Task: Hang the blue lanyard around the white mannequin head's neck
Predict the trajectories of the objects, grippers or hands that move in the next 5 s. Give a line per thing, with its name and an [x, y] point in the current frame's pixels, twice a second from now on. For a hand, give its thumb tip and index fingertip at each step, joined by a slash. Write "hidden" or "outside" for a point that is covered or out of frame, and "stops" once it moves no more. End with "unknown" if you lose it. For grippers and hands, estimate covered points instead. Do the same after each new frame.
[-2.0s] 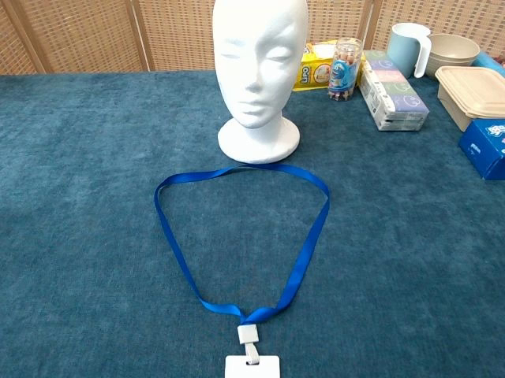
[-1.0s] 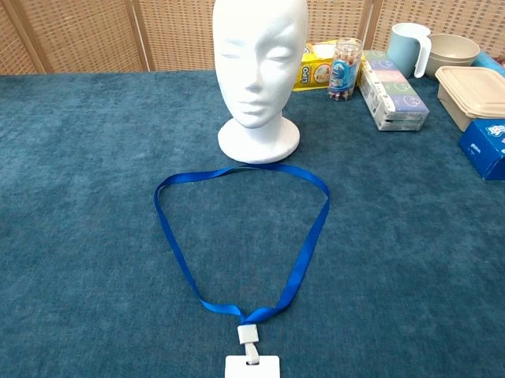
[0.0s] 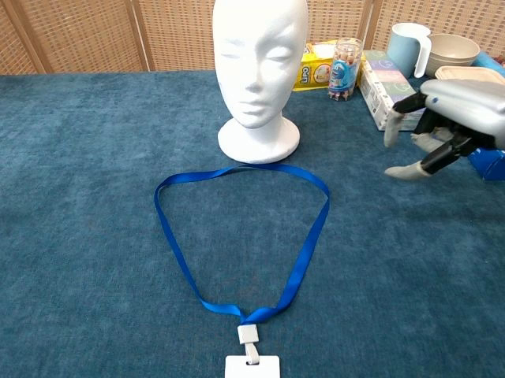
right robot hand: [387, 172]/[389, 145] [348, 185]/[355, 161] [328, 191]/[339, 169] [316, 195]/[328, 174] [317, 193]/[330, 175] [322, 196]/[337, 180] [320, 198]/[334, 184] [318, 197]/[332, 186] [321, 190]/[333, 186] stops

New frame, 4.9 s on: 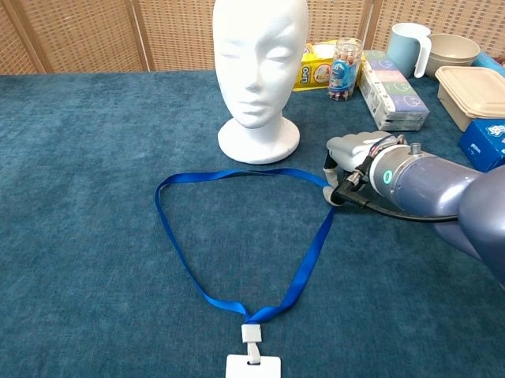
left robot hand: outside outside [39, 160]/[13, 140] [99, 172]/[76, 156] [142, 181]/[121, 169] [164, 186]/[143, 175] [175, 188]/[154, 177] [179, 184]/[160, 177] [179, 180]/[162, 176] [175, 175]/[159, 174] [170, 171]/[155, 171]

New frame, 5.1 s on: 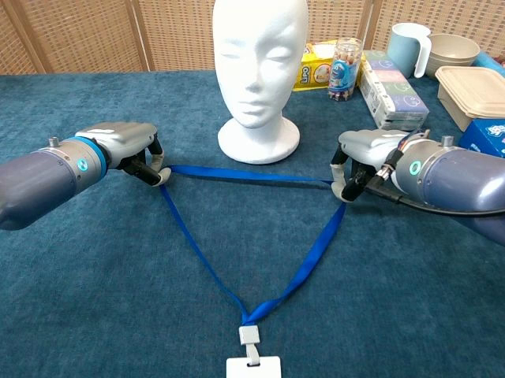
blue lanyard with white badge: [252, 262] [250, 258] [247, 255] stops
left robot hand: [170, 170]/[155, 171] [167, 165]/[153, 166] [162, 161]/[147, 163] [161, 161]/[146, 163] [166, 175]/[146, 167] [169, 178]/[147, 168] [169, 180]/[147, 168] [168, 179]/[147, 170] [169, 179]/[149, 172] [169, 178]/[150, 171] [167, 173]/[149, 168]

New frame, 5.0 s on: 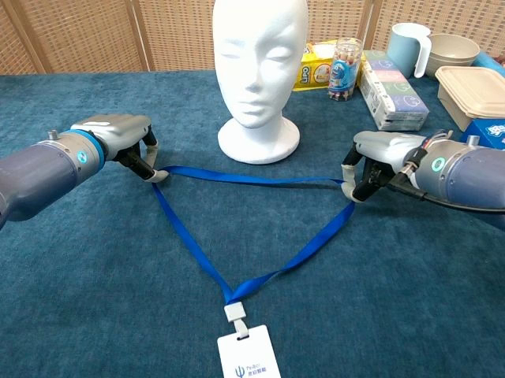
blue lanyard with white badge: [249, 254] [249, 250] [247, 248] [246, 245] [243, 237] [240, 204] [238, 138] [240, 106] [243, 73] [259, 67] [263, 57]
left robot hand: [167, 173]/[149, 168] [165, 169]/[148, 166] [162, 166]/[146, 164] [159, 163]/[144, 161] [151, 153]/[135, 151] [126, 117]/[108, 115] [107, 33]/[86, 28] outside outside outside outside
right robot hand: [342, 184]/[350, 183] [344, 182]/[351, 181] [344, 180]/[350, 179] [344, 176]/[351, 176] [346, 167]/[352, 166] [361, 133]/[367, 130] [369, 65]/[373, 60] outside outside outside outside

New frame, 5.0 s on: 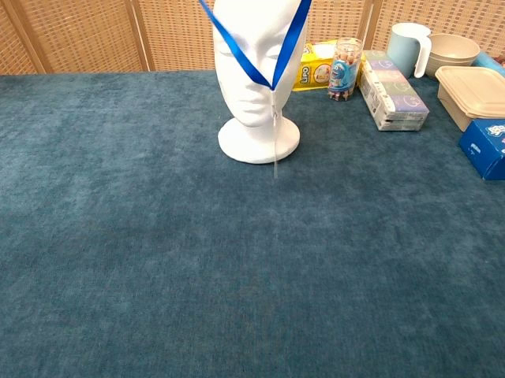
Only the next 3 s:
blue lanyard with white badge: [263, 57] [264, 55] [266, 57] [263, 112] [259, 155] [259, 159] [259, 159]
left robot hand: outside outside [171, 5]/[163, 1] [181, 22]/[160, 2] [181, 36]/[154, 7] [113, 47]/[95, 7] outside

